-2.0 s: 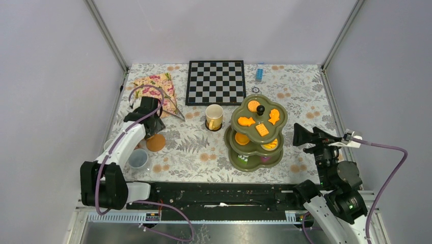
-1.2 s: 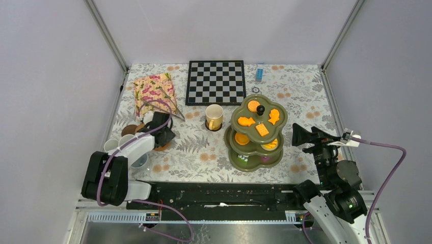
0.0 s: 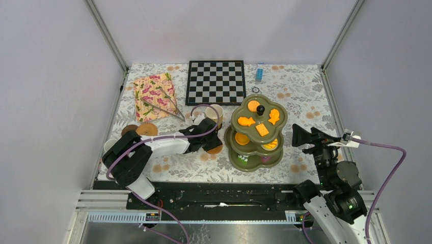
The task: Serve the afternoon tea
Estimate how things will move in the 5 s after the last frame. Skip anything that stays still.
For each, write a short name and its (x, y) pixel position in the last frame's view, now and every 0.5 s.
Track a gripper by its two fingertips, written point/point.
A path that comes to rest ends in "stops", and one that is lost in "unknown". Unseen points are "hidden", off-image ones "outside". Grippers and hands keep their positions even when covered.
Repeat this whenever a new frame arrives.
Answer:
pale blue mug: hidden hidden (139, 160) (142, 161) (163, 154) (197, 139) (212, 139) stops
robot's left gripper: (217, 145)/(221, 143) (173, 133)/(191, 124) (137, 154)/(149, 140) (146, 158)/(151, 150) (156, 150)/(156, 150) (212, 138)/(212, 139) (219, 140)/(219, 140) stops

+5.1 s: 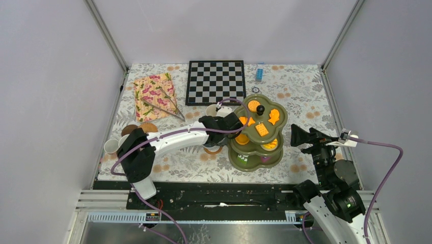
woven tan coaster: (147, 131) (147, 131) (147, 131) (147, 131) (147, 131) (147, 131) (148, 133) hidden (173, 126) (178, 130) (183, 136)
robot's left gripper: (218, 141)/(219, 141) (218, 141)/(219, 141) (218, 141)/(219, 141) (216, 140)/(221, 141) (210, 138)/(222, 140) (182, 130)/(201, 131) (141, 127)/(150, 120) (149, 139)/(156, 132) (175, 141)/(182, 135) (167, 125)/(167, 125) (182, 135)/(182, 135)

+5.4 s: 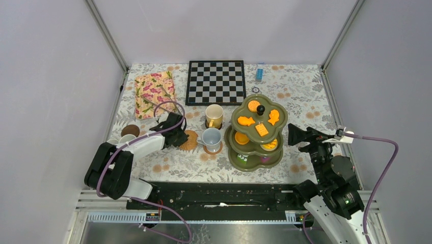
large pink mug: (130, 146) (130, 146) (130, 146) (139, 141) (149, 136) (160, 131) (178, 139) (181, 139) stops
robot's left gripper: (186, 140)/(186, 140) (178, 140)/(184, 136) (121, 130)/(136, 115) (129, 146)/(138, 135) (135, 140)/(135, 140) (170, 126)/(170, 126) (188, 138)/(188, 138) (192, 137)/(192, 137) (191, 136)/(194, 136) (173, 123)/(191, 120) (122, 127)/(130, 119)

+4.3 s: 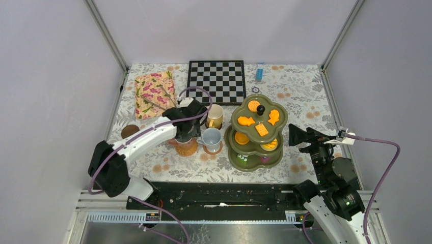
dark brown coaster: (130, 132) (130, 132) (130, 132) (130, 132) (145, 138) (155, 147) (157, 151) (157, 151) (157, 151) (159, 152) (169, 162)
robot's left gripper: (182, 134)/(194, 133) (122, 126)/(138, 114) (131, 131)/(134, 127) (131, 129)/(131, 129) (148, 139)/(148, 139) (163, 156)/(163, 156) (163, 157)/(166, 154) (157, 152)/(157, 152) (162, 156)/(162, 156) (162, 151)/(162, 151) (173, 164)/(173, 164)

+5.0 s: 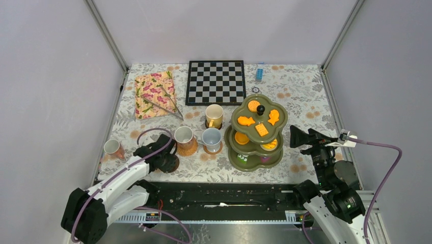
dark brown coaster: (169, 163) (188, 165) (205, 164) (210, 164) stops
robot's left gripper: (174, 165)/(174, 165) (193, 167)/(193, 167) (212, 164)/(212, 164) (212, 168)/(212, 168) (206, 167)/(208, 166) (198, 152)/(214, 149) (175, 136)/(188, 129) (182, 136)/(185, 134) (182, 136)/(182, 136) (180, 135)/(180, 135) (179, 139)/(179, 139)

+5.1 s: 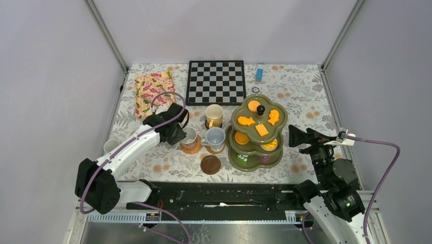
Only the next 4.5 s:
robot's left gripper: (178, 140)/(181, 137) (139, 126)/(156, 112) (104, 144)/(114, 125) (114, 148)/(120, 134) (119, 142)/(119, 142) (148, 99)/(148, 99) (206, 139)/(206, 139) (211, 169)/(212, 169) (216, 167)/(216, 167) (214, 166)/(214, 166)

